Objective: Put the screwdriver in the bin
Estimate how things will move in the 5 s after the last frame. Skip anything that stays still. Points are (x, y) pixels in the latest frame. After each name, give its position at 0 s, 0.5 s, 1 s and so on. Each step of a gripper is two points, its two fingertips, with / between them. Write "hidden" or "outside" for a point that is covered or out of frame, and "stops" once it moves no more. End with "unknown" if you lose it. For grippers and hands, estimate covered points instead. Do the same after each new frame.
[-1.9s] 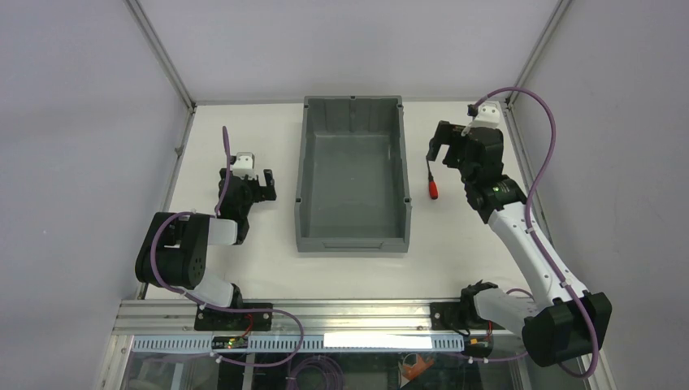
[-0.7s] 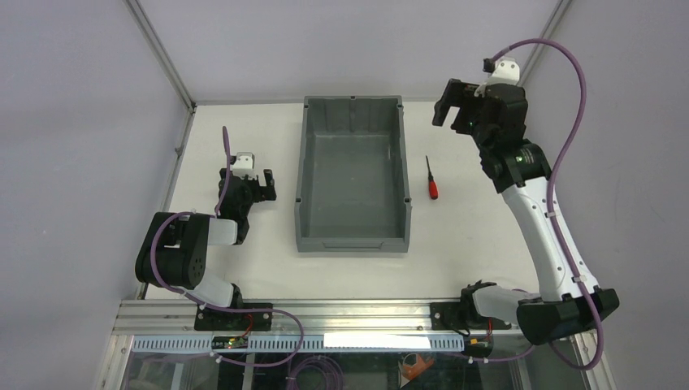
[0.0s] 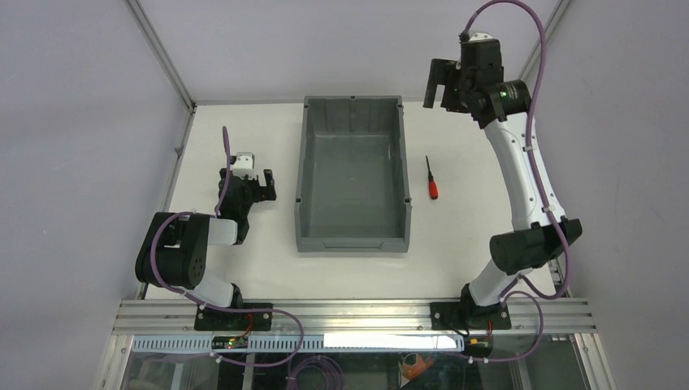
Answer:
red-handled screwdriver: (432, 180) (432, 180) (432, 180) (432, 180) (432, 180) (433, 180) (437, 178) (446, 155) (450, 129) (433, 111) (409, 109)
right gripper: (427, 107)/(473, 114) (429, 136)/(466, 142) (426, 159)/(458, 164) (426, 177)/(451, 180) (426, 188)/(443, 190) (429, 190)/(437, 190) (433, 188)/(442, 188) (443, 166)/(451, 167) (445, 142)/(455, 143) (428, 127)/(438, 129) (404, 126)/(414, 127)

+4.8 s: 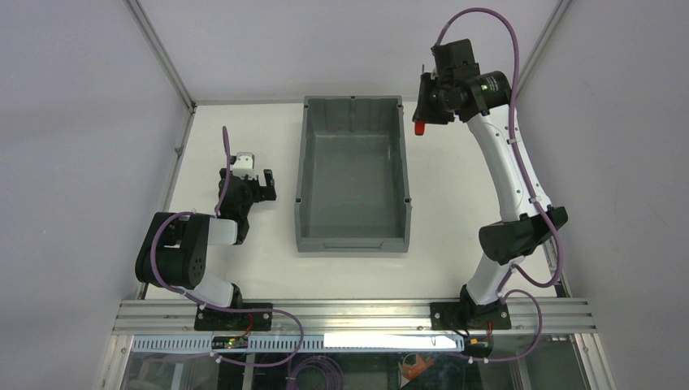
red-handled screwdriver: (421, 103) (387, 118) (363, 134) (356, 151) (354, 166) stops
right gripper: (416, 121)/(426, 123) (382, 135)/(392, 135) (359, 149)/(368, 149) (352, 163)/(361, 163) (350, 175)/(359, 175) (350, 180)/(359, 180) (348, 180)/(364, 180) (344, 176)/(369, 176) (341, 153)/(373, 155) (348, 128)/(385, 131) (388, 119)/(429, 126)

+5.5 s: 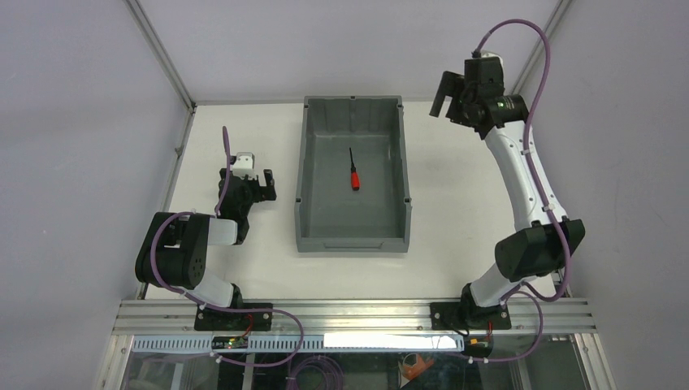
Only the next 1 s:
right gripper: (433, 115)/(474, 127) (437, 140)/(474, 152) (434, 168)/(466, 179)

